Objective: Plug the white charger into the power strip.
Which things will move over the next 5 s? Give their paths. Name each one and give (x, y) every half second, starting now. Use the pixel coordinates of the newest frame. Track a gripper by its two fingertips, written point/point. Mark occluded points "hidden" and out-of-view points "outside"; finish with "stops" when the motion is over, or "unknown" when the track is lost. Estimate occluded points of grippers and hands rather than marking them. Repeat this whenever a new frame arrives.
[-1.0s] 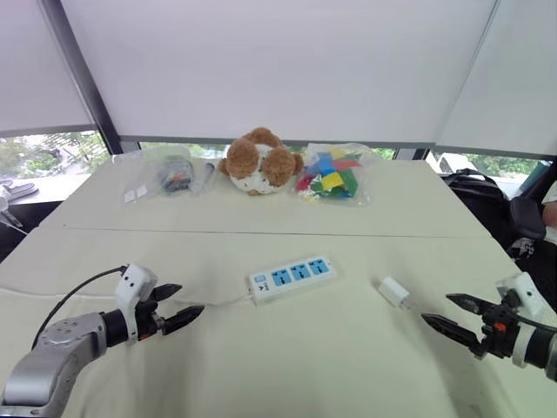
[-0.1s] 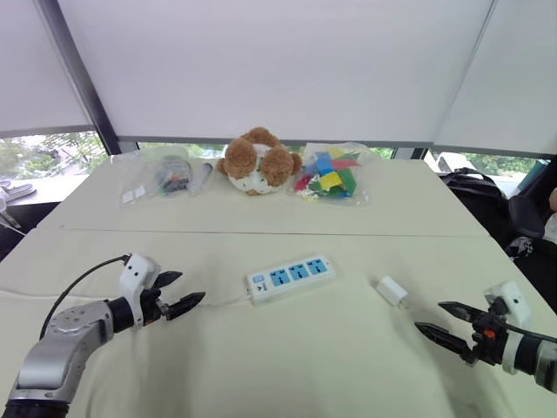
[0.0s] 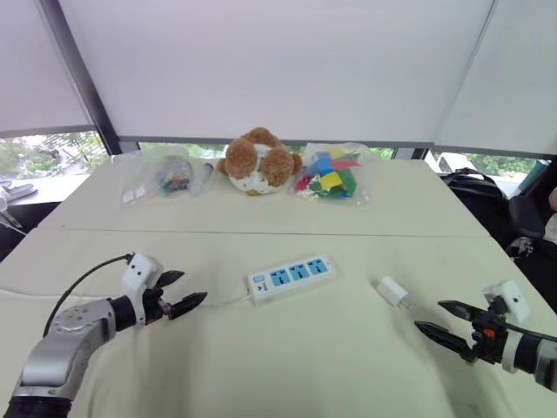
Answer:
white power strip with blue sockets: (292, 280) (292, 280) (303, 276) (304, 275) (310, 298) (320, 313) (324, 313) (328, 311) (332, 311) stops
white charger: (394, 292) (394, 292) (406, 295) (409, 296) (405, 294) (410, 297) (414, 300) (418, 302) (422, 304) (424, 305) (427, 306)
left gripper: (208, 293)/(185, 273) (246, 303)/(233, 274) (272, 295)/(259, 266) (279, 292)/(267, 266) (278, 311)/(274, 281) (283, 325)/(282, 292) (287, 324)/(287, 292) (292, 324)/(290, 291) (295, 323)/(293, 291) (297, 323)/(295, 291) (300, 323)/(297, 291)
right gripper: (413, 322)/(438, 302) (379, 309)/(395, 283) (360, 312)/(374, 283) (363, 305)/(380, 276) (390, 287)/(408, 262) (399, 282)/(412, 260) (400, 293)/(409, 275) (401, 303)/(406, 288) (405, 305)/(409, 289) (410, 321)/(414, 302) (418, 316)/(421, 299)

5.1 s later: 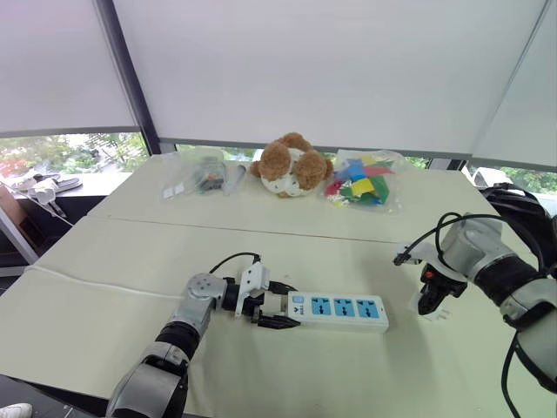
white power strip with blue sockets: (337, 311) (334, 311) (321, 312) (319, 313) (312, 314) (307, 316) (307, 317) (302, 319) (294, 322) (301, 321) (311, 314)
white charger: (427, 307) (385, 272) (358, 276) (352, 293) (344, 295) (339, 298) (338, 302) (333, 304) (326, 307) (333, 306) (343, 300)
left gripper: (301, 323)/(298, 291) (297, 322)/(295, 290) (283, 319)/(285, 288) (281, 320)/(283, 289) (274, 321)/(277, 290) (269, 323)/(271, 293) (268, 325)/(270, 295) (264, 328)/(266, 297) (257, 333)/(259, 301) (263, 331)/(265, 300) (273, 326)/(274, 294)
right gripper: (420, 313)/(423, 297) (378, 278)/(384, 263) (347, 278)/(359, 266) (342, 296)/(354, 283) (334, 299)/(346, 284) (328, 303)/(340, 287) (329, 308)/(340, 291) (324, 310)/(335, 294) (317, 313)/(327, 296) (325, 318)/(328, 292) (379, 328)/(386, 287)

